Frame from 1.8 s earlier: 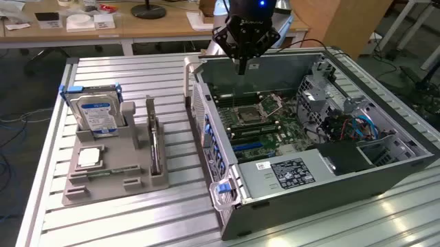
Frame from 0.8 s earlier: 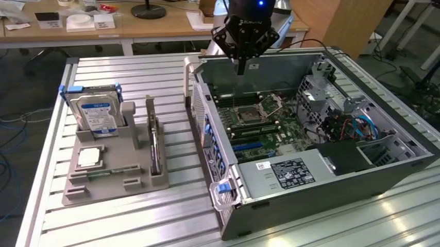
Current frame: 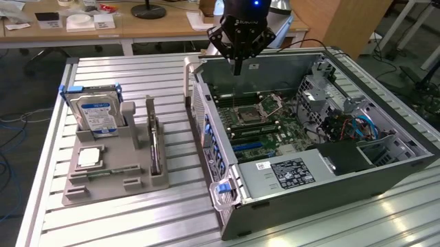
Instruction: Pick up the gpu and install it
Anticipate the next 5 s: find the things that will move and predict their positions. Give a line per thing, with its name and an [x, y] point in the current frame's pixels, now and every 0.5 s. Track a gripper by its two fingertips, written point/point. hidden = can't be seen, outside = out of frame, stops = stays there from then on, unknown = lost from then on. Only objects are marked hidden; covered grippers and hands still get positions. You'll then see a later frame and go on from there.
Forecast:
gripper: [235, 73]/[234, 73] [231, 73]/[231, 73] [228, 73]/[228, 73] [225, 73]/[224, 73] [221, 74]/[221, 74] [218, 74]/[218, 74] [216, 74]/[215, 74] [212, 75]/[212, 75] [208, 75]/[207, 75] [205, 75]/[205, 75] [203, 75]/[202, 75]

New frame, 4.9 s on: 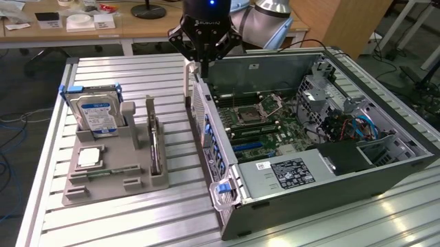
gripper: [203, 75]/[203, 75] [201, 76]/[200, 76] [198, 76]/[197, 76] [195, 76]/[194, 76] [192, 76]/[192, 76] [189, 77]/[189, 77] [187, 77]/[186, 77] [184, 77]/[183, 77] [181, 77]/[180, 77] [178, 78]/[177, 78] [175, 78]/[174, 78]

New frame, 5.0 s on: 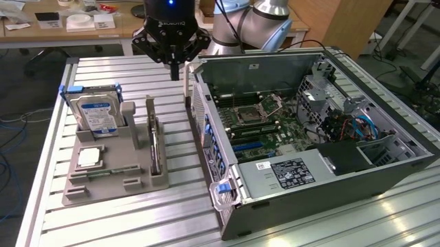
gripper: [175, 78]/[174, 78] [172, 78]/[171, 78] [169, 79]/[168, 79] [165, 79]/[165, 79] [162, 79]/[162, 79] [158, 79]/[158, 80] [155, 80]/[155, 80] [151, 80]/[150, 80] [145, 81]/[144, 81] [138, 81]/[138, 81] [137, 81]/[137, 81]

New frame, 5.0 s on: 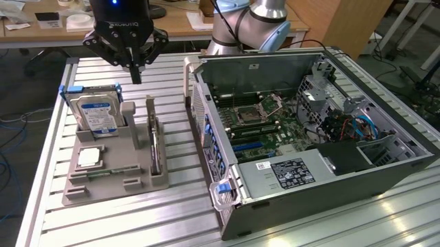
gripper: [137, 81]/[137, 81] [137, 81]/[137, 81] [137, 81]/[137, 81] [141, 81]/[133, 82] [146, 81]/[127, 82] [151, 80]/[122, 82] [152, 83]/[121, 85] [152, 87]/[122, 90] [153, 90]/[123, 93] [153, 94]/[124, 96] [154, 96]/[124, 99]

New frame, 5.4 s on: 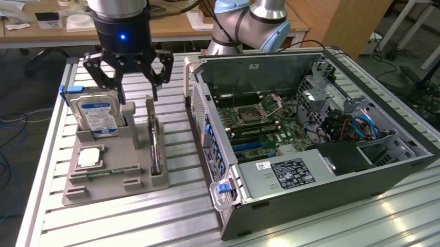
gripper: [154, 99]/[125, 102] [154, 102]/[126, 105] [155, 105]/[127, 109] [155, 109]/[127, 112] [156, 112]/[128, 115] [156, 115]/[129, 118] [156, 116]/[129, 119] [157, 118]/[130, 121] [158, 121]/[131, 124] [160, 123]/[133, 127] [161, 126]/[134, 129]

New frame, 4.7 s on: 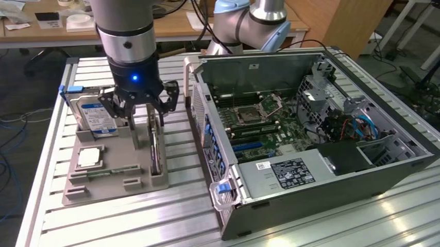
gripper: [160, 124]/[134, 127] [161, 127]/[134, 131] [161, 131]/[134, 134] [161, 133]/[135, 137] [161, 136]/[135, 140] [162, 140]/[136, 143] [164, 141]/[139, 145] [164, 144]/[139, 147] [165, 146]/[141, 149] stops

